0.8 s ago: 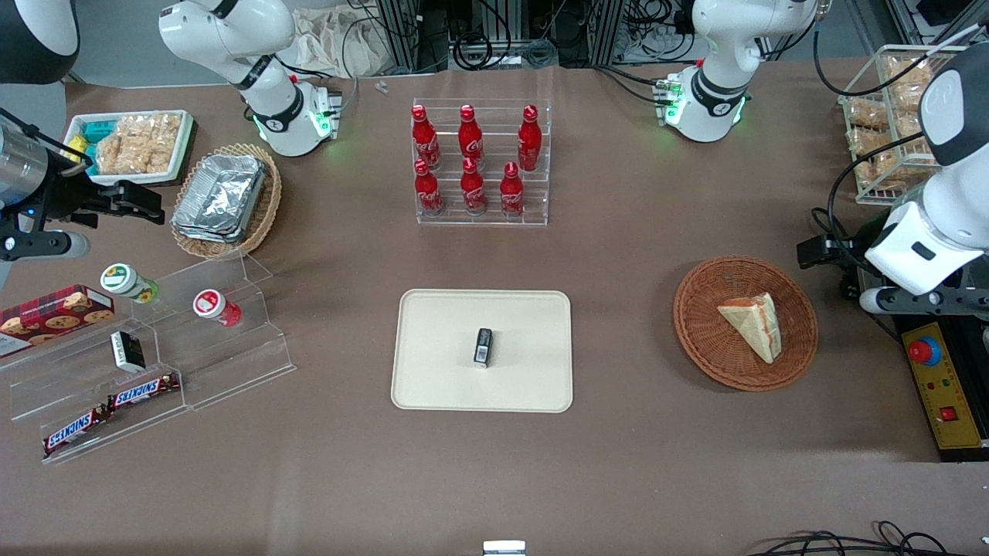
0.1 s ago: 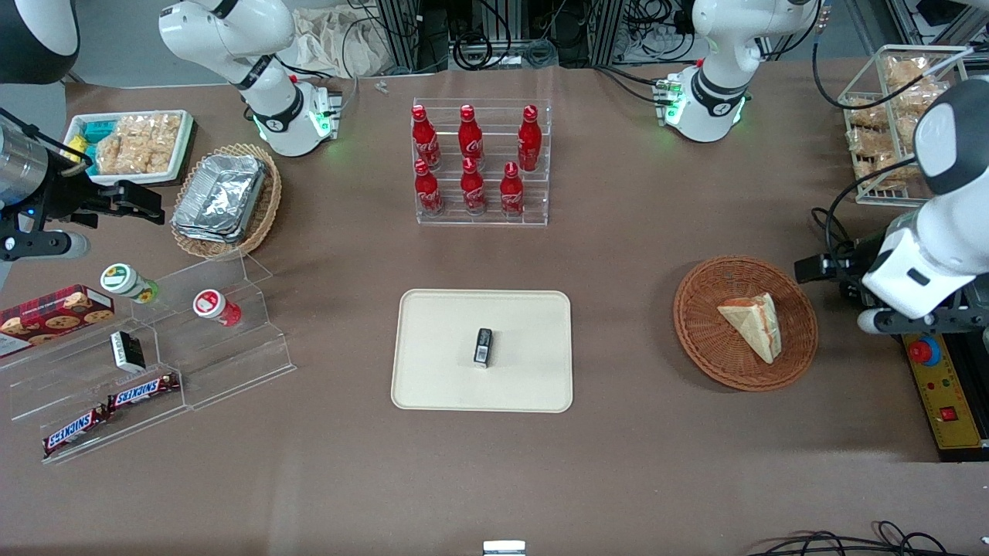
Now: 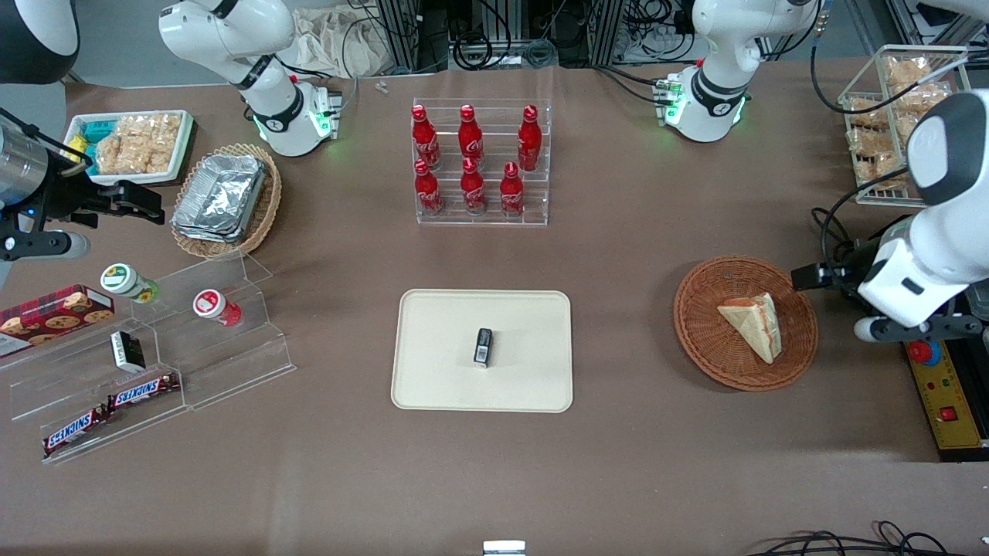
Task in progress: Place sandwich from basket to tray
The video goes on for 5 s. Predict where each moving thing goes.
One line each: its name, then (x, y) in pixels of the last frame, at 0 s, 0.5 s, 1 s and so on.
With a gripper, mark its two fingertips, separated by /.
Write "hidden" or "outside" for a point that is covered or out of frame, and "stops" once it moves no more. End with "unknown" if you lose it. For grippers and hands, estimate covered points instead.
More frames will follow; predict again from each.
triangular sandwich: (754, 324) (754, 324) (754, 324) (754, 324) (754, 324) (754, 324) (754, 324) (764, 329) (732, 326) (690, 320) (621, 336)
gripper: (796, 296)/(854, 292) (768, 332)/(811, 316) (745, 334)/(778, 311) (740, 332)/(771, 308) (748, 335)/(780, 310) (745, 326)/(778, 302) (744, 332)/(769, 310) (754, 334)/(765, 324) (779, 318)/(787, 311) (702, 306)/(713, 302) (610, 328)/(620, 326)

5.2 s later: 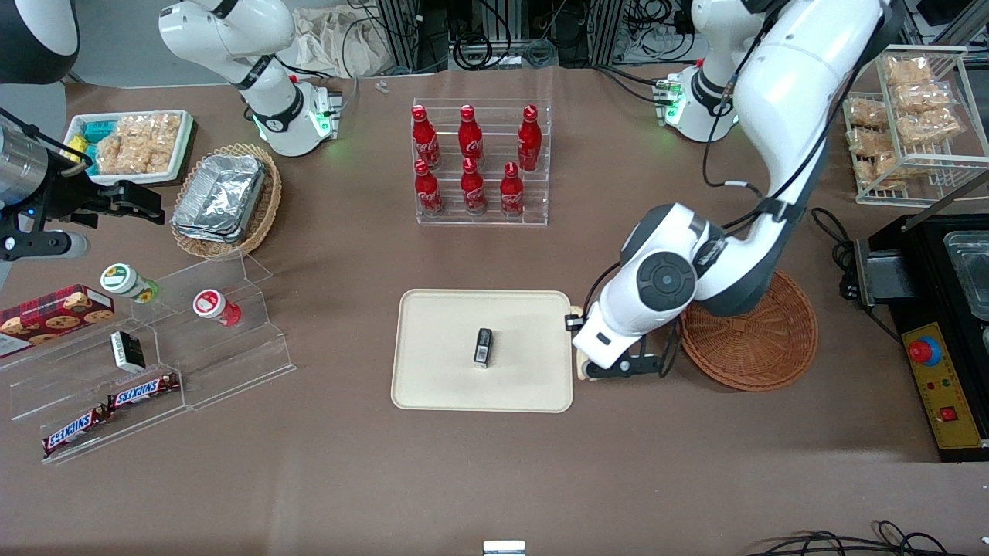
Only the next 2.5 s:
triangular sandwich: (589, 346) (549, 349) stops
gripper: (584, 335)/(594, 334) (545, 342)/(554, 342) (540, 346)/(565, 346) (584, 339)/(632, 333) (693, 312)/(747, 300) (804, 279)/(860, 273)

